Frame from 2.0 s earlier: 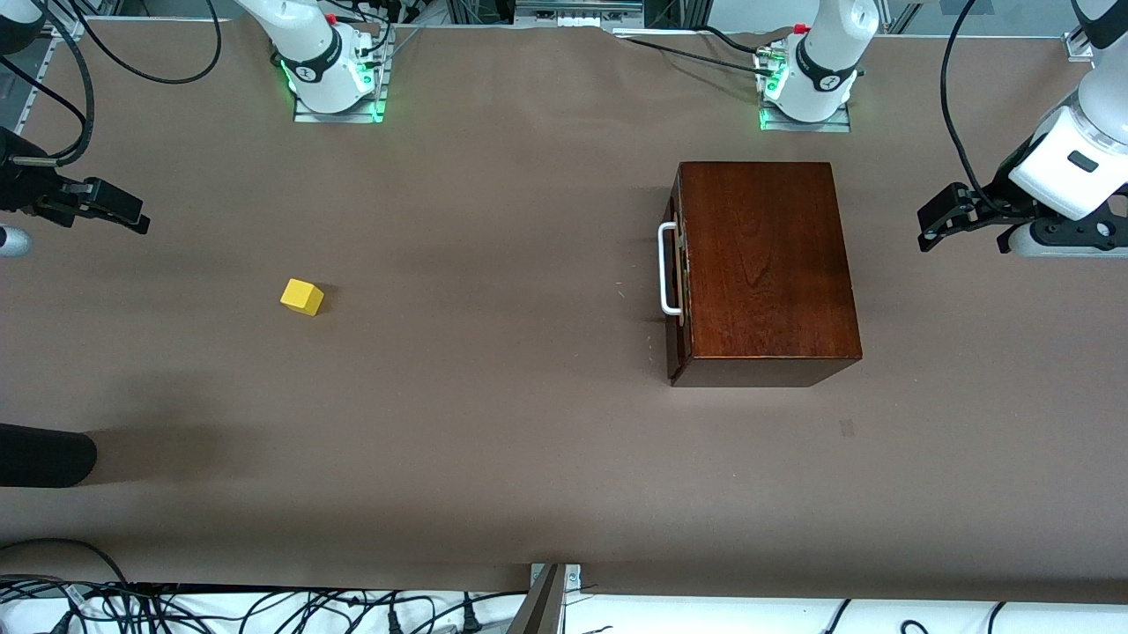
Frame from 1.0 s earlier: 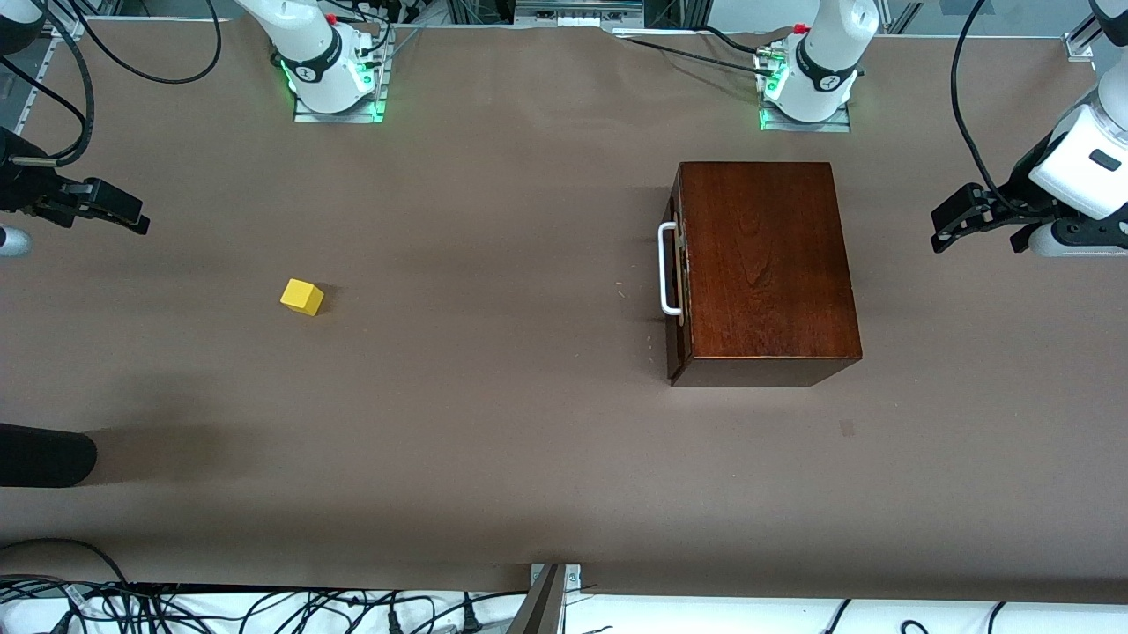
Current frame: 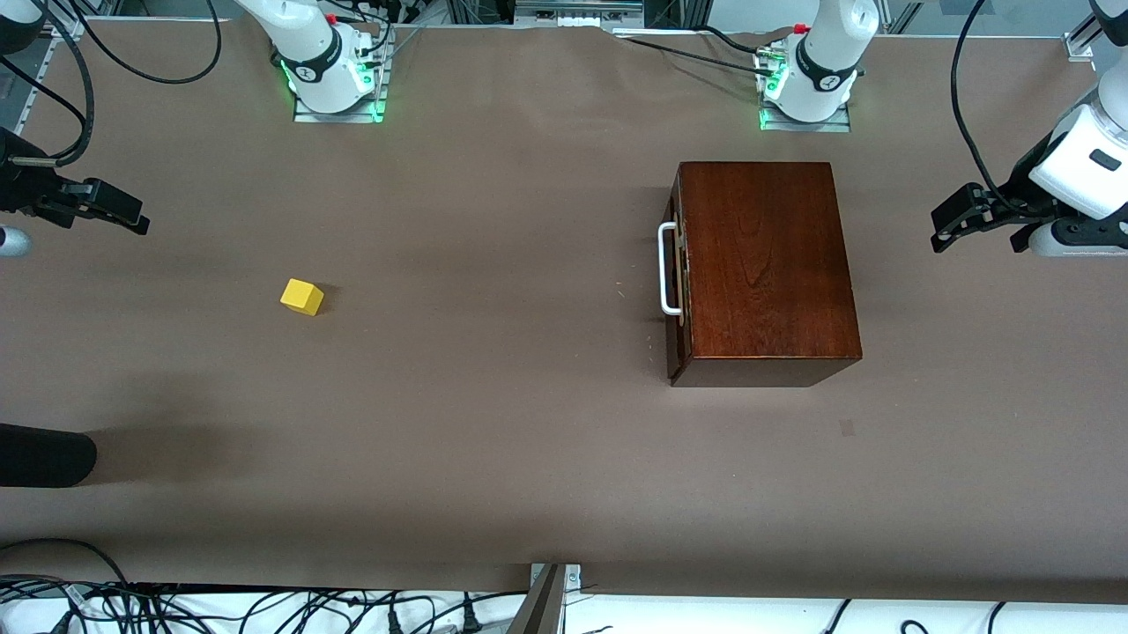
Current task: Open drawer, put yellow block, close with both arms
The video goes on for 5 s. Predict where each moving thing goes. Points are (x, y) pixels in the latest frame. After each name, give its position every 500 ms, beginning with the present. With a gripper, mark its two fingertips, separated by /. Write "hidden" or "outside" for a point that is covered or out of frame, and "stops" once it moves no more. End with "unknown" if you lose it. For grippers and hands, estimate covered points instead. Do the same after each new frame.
robot's left gripper: (937, 246)/(1010, 246) (937, 246)/(1010, 246) (933, 247)/(1006, 247) (877, 247)/(949, 252) (728, 242)/(795, 249) (635, 248)/(693, 252) (611, 252)/(665, 256) (613, 259)/(665, 262) stops

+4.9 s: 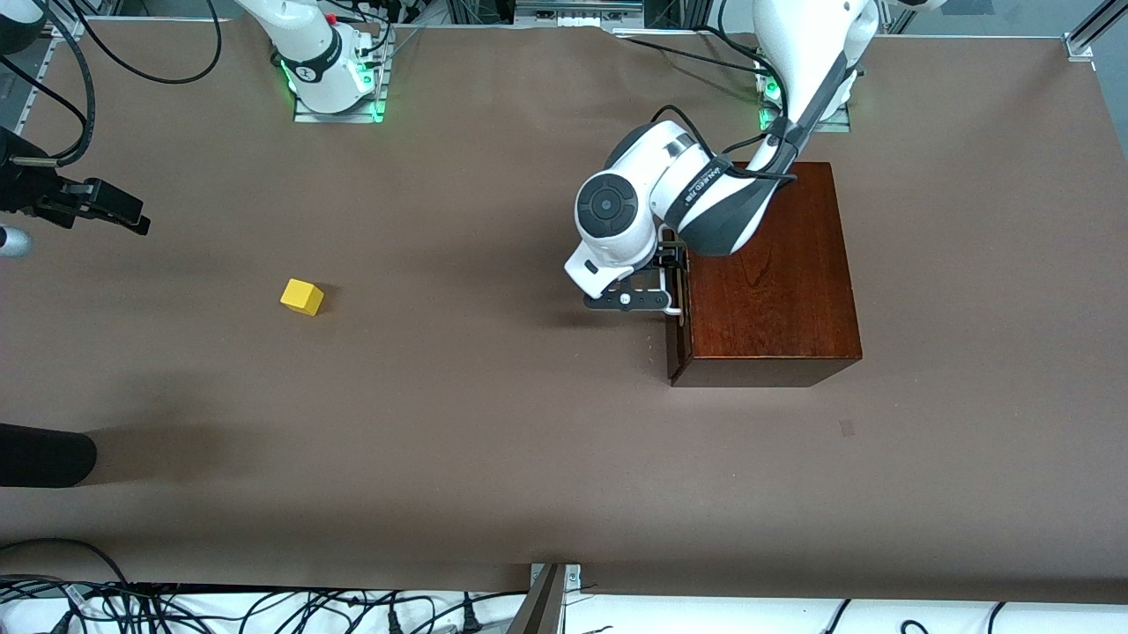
wooden drawer with white handle: (747, 271) (747, 271) (747, 271) (747, 271) (741, 271) (724, 271) (703, 271) (689, 271) (683, 271) (675, 271) (666, 271)
robot's left gripper: (611, 266)/(661, 265) (614, 271)/(664, 269) (615, 272)/(664, 271) (615, 273)/(664, 270) (610, 275)/(658, 271) (590, 265)/(638, 262) (571, 261)/(619, 255) (556, 257)/(603, 251) (555, 258)/(601, 251) (539, 256)/(586, 250) (536, 256)/(583, 250)

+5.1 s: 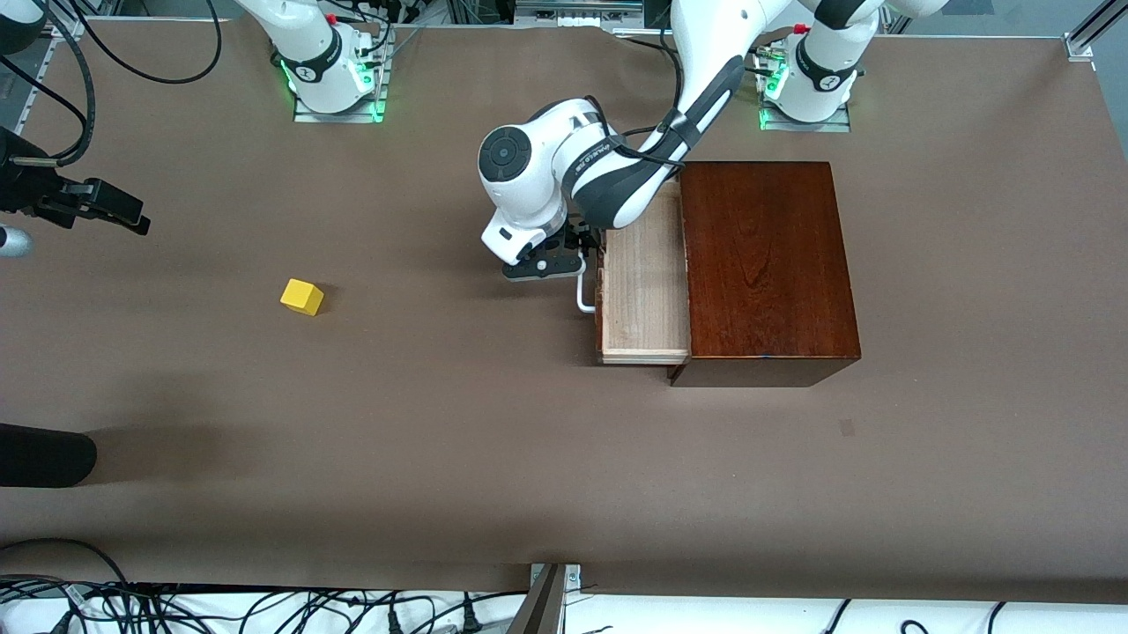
yellow block: (303, 298) (303, 298) (303, 298) (303, 298) (303, 298) (303, 298) (303, 298) (303, 298) (282, 294) (304, 247) (394, 206)
robot's left gripper: (536, 255)/(583, 250) (521, 235)/(569, 231) (522, 217)/(575, 213) (603, 255)/(666, 248) (735, 254)/(805, 249) (852, 224)/(925, 222) (866, 223)/(937, 221) (876, 210)/(946, 206) (889, 213)/(958, 208) (916, 227)/(984, 219) (914, 235)/(982, 227)
robot's right gripper: (75, 222)/(144, 228) (74, 222)/(143, 228) (83, 227)/(152, 233) (128, 272)/(194, 274) (206, 287)/(262, 294) (255, 294)/(301, 304) (269, 295)/(311, 307) (287, 300)/(312, 307) (258, 299)/(285, 306) (213, 249)/(248, 259) (373, 204)/(398, 228)

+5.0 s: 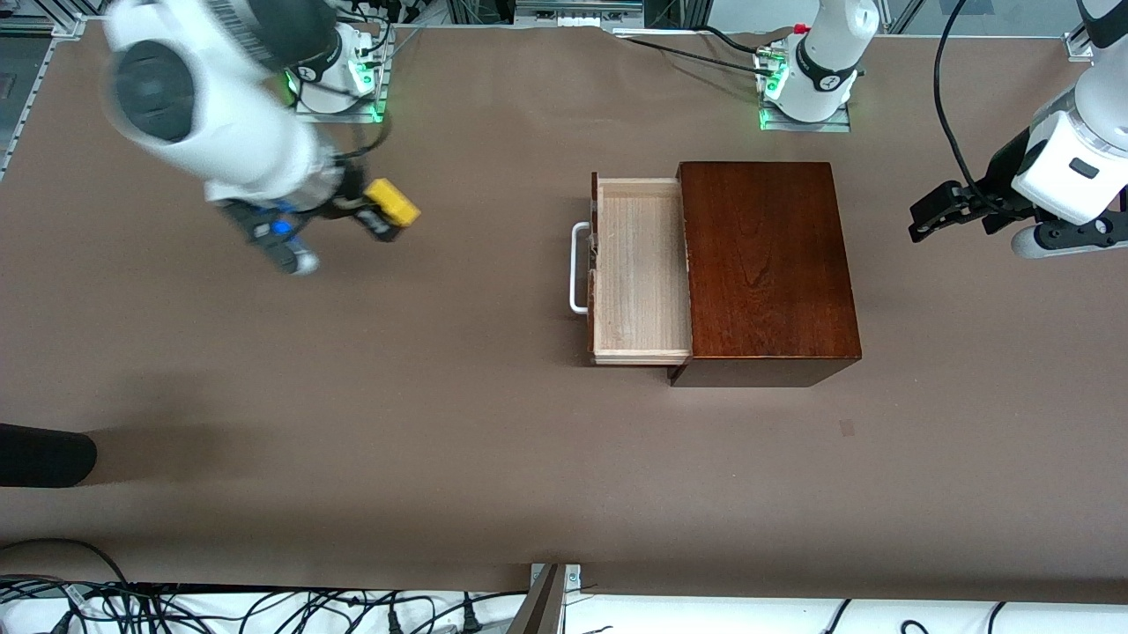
yellow block: (391, 206) (560, 182) (633, 205) (632, 222) (628, 238) stops
robot's left gripper: (914, 235)/(982, 227) (920, 244)/(989, 235) (921, 244)/(990, 236) (921, 244)/(990, 236) (921, 244)/(990, 236) (921, 244)/(990, 236) (921, 244)/(990, 236) (907, 250)/(975, 243) (876, 262)/(944, 255) (732, 225)/(796, 208) (600, 202)/(654, 173)
robot's right gripper: (370, 204)/(395, 228) (546, 173)/(558, 203) (627, 191)/(630, 220) (626, 225)/(628, 253) (628, 222)/(631, 263) (597, 208)/(605, 260) (451, 207)/(482, 260) (287, 214)/(342, 253) (132, 209)/(201, 227) (63, 214)/(138, 218) (66, 215)/(140, 218)

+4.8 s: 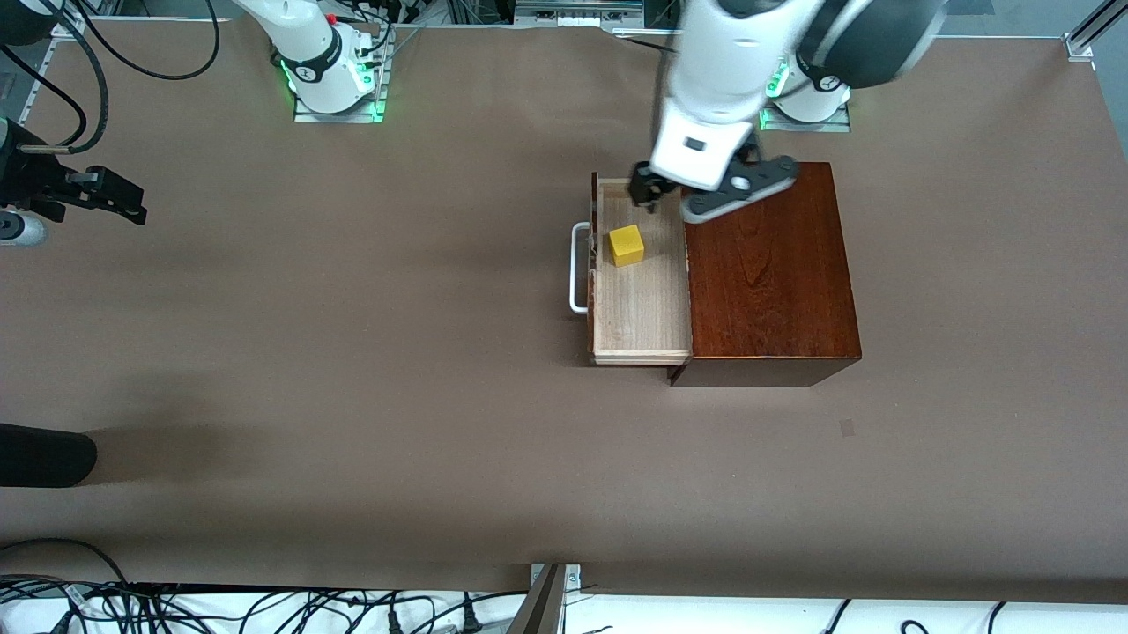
yellow block: (626, 245) (626, 245) (626, 245) (626, 245) (626, 245) (626, 245) (626, 245) (630, 245) (645, 245) (660, 245) hidden
wooden drawer with white handle: (659, 271) (659, 271) (659, 271) (659, 271) (659, 271) (659, 271) (659, 271) (664, 271) (679, 271) (694, 271) (727, 271)
robot's left gripper: (648, 206)/(707, 182) (551, 200)/(597, 167) (520, 219)/(556, 183) (527, 228)/(546, 207) (535, 248)/(550, 230) (548, 251)/(549, 251) (563, 268)/(563, 267) (566, 273)/(566, 273) (580, 272)/(580, 272) (598, 279)/(598, 279) (629, 280)/(630, 280)

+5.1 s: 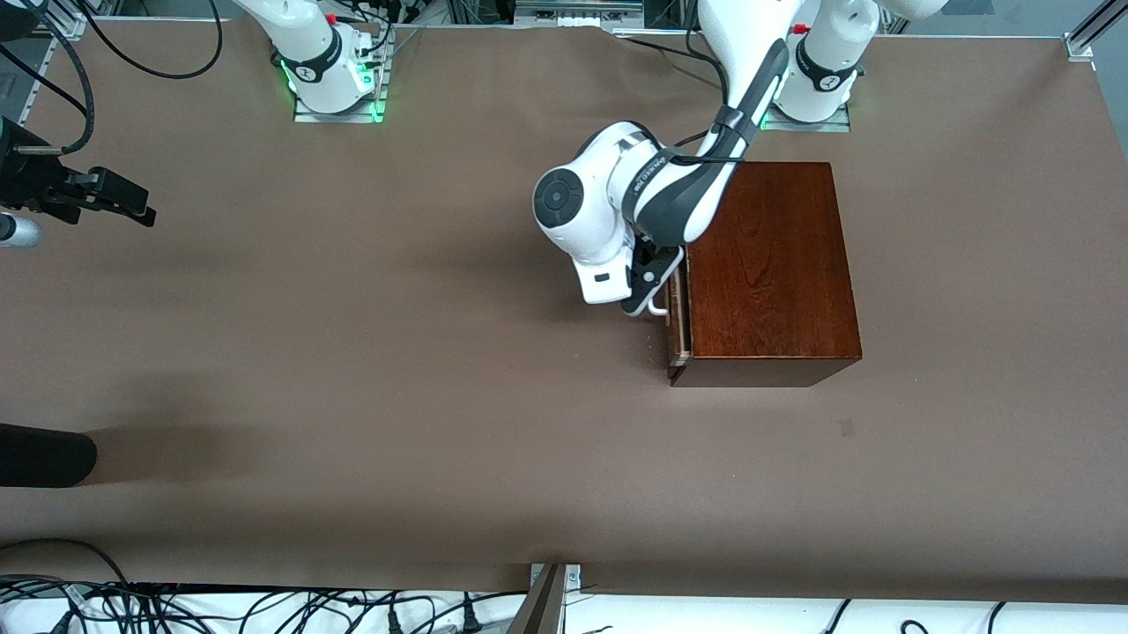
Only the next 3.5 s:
robot's left gripper: (639, 280)/(639, 280) (652, 285)/(652, 284) (646, 273)/(647, 272) (708, 312)/(742, 287) (787, 303)/(851, 276) (854, 274)/(928, 262) (940, 250)/(1015, 253) (930, 222)/(1002, 227)

